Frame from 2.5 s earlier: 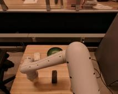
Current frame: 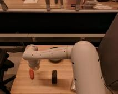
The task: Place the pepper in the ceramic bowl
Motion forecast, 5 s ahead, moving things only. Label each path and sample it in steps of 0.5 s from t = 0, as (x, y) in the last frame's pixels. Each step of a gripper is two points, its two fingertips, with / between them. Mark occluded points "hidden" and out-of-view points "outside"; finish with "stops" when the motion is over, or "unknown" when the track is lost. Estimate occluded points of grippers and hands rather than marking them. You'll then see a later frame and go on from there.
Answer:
red pepper: (32, 74) (32, 74) (32, 74) (32, 74) (32, 73) (33, 73) (34, 73) (35, 73) (36, 72) (38, 68) (42, 64)
robot's right gripper: (41, 69)/(33, 72) (42, 66)/(29, 71) (39, 68)/(27, 74) (39, 71)/(27, 76) (36, 72)/(30, 75) (33, 73)/(33, 73) (34, 73)/(33, 73) (35, 73)/(34, 73) (37, 71)/(36, 71) (38, 68)/(37, 68) (40, 63)/(40, 64)

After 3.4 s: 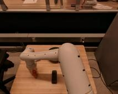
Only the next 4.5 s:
red pepper: (34, 73) (36, 73) (37, 69) (41, 65) (46, 61) (49, 58) (52, 57) (53, 57) (53, 57) (54, 57)
robot's right gripper: (35, 73)/(34, 73) (36, 71)/(35, 72) (37, 69)/(37, 69) (40, 64)/(39, 65) (46, 59)/(46, 59) (50, 58)/(49, 58) (52, 57)/(52, 57) (53, 56)/(52, 56) (54, 56)/(52, 56) (57, 56)/(50, 56)

